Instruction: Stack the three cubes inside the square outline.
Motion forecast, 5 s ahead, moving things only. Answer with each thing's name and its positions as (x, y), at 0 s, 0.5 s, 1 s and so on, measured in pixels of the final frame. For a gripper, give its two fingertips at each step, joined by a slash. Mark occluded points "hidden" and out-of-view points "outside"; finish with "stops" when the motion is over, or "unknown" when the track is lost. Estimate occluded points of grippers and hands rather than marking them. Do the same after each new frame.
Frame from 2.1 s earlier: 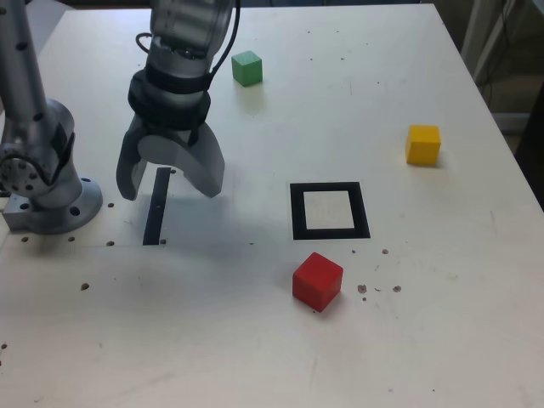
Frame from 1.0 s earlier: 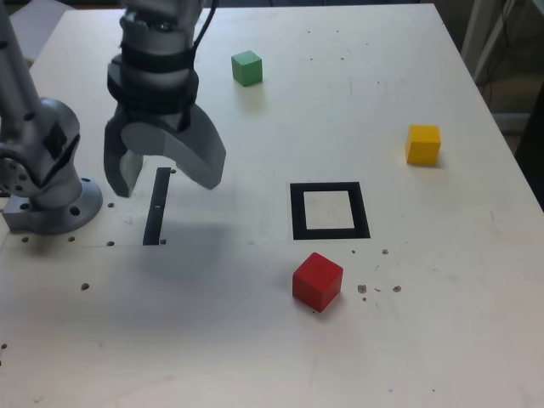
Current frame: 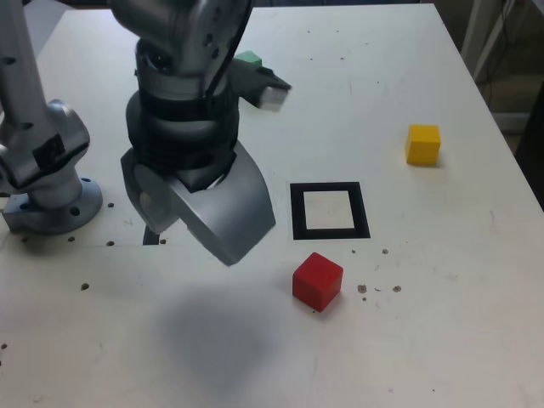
red cube: (318, 281) (318, 281) (318, 281) (318, 281) (318, 281) (315, 279) (307, 274) (304, 219) (301, 164) (316, 193) (330, 203)
gripper: (248, 275)/(176, 221) (304, 325)/(245, 252) (332, 309)/(270, 243) (331, 315)/(272, 258) (320, 297)/(287, 268) (297, 282)/(289, 276) (289, 275)/(289, 275) (285, 211)/(285, 211) (289, 165)/(289, 165) (303, 197)/(303, 197) (320, 210)/(320, 210)

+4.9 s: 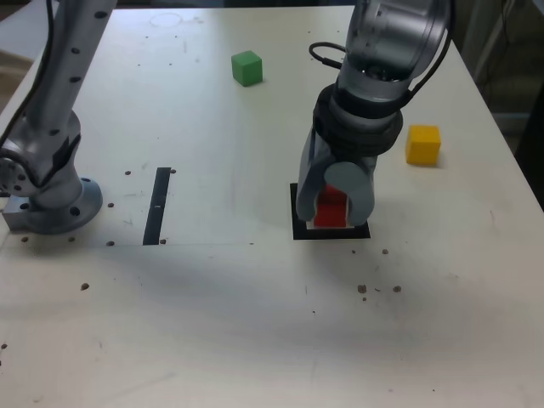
gripper: (319, 210)/(319, 210) (313, 205)/(313, 205) (358, 215)/(311, 206) (377, 218)/(304, 202) (381, 185)/(305, 167) (449, 158)/(370, 145) (476, 146)/(403, 138) (453, 149)/(388, 138) (446, 162)/(401, 155) (416, 151)/(410, 150) (409, 148)/(409, 148)

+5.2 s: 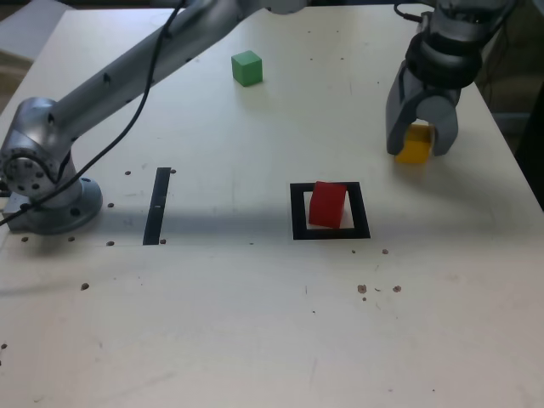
yellow cube: (414, 144) (354, 117) (317, 135) (275, 160) (315, 177) (324, 177) (328, 180) stops
gripper: (407, 147)/(407, 147) (348, 120)/(348, 120) (303, 135)/(303, 135) (262, 162)/(262, 162) (305, 180)/(305, 180) (315, 180)/(315, 180) (331, 187)/(317, 185) (378, 196)/(312, 185) (369, 174)/(290, 163) (312, 126)/(237, 116) (282, 70)/(215, 67)

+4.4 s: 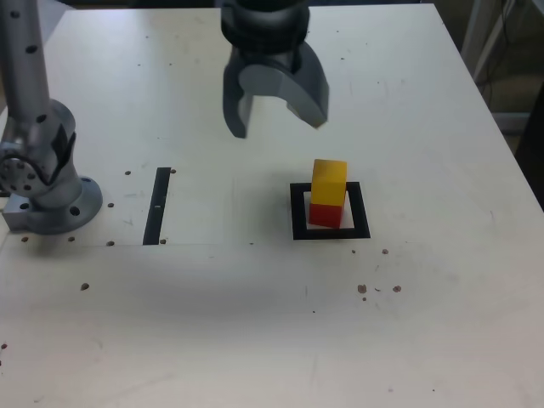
green cube: (246, 68) (246, 68) (246, 68) (246, 68) (246, 68) (246, 68) (246, 68) (246, 68) (245, 70) (237, 73) (256, 53)
gripper: (325, 137)/(249, 127) (280, 77)/(212, 73) (282, 46)/(224, 49) (279, 42)/(230, 44) (260, 59)/(215, 54) (276, 69)/(233, 67) (273, 74)/(230, 71) (263, 75)/(230, 72) (240, 74)/(226, 73) (225, 70)/(225, 70) (243, 52)/(243, 52)

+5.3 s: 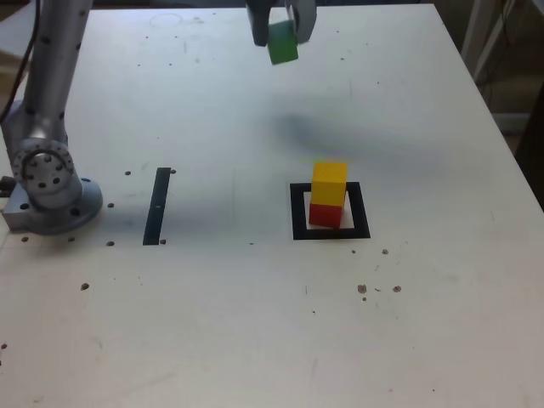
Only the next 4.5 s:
green cube: (282, 43) (291, 89) (313, 123) (335, 157) (326, 154) stops
gripper: (269, 39)/(269, 39) (278, 80)/(278, 80) (313, 125)/(313, 125) (324, 149)/(324, 149) (314, 144)/(314, 144) (333, 152)/(313, 146) (385, 161)/(306, 139) (379, 139)/(298, 121) (311, 106)/(223, 92) (227, 149)/(146, 133)

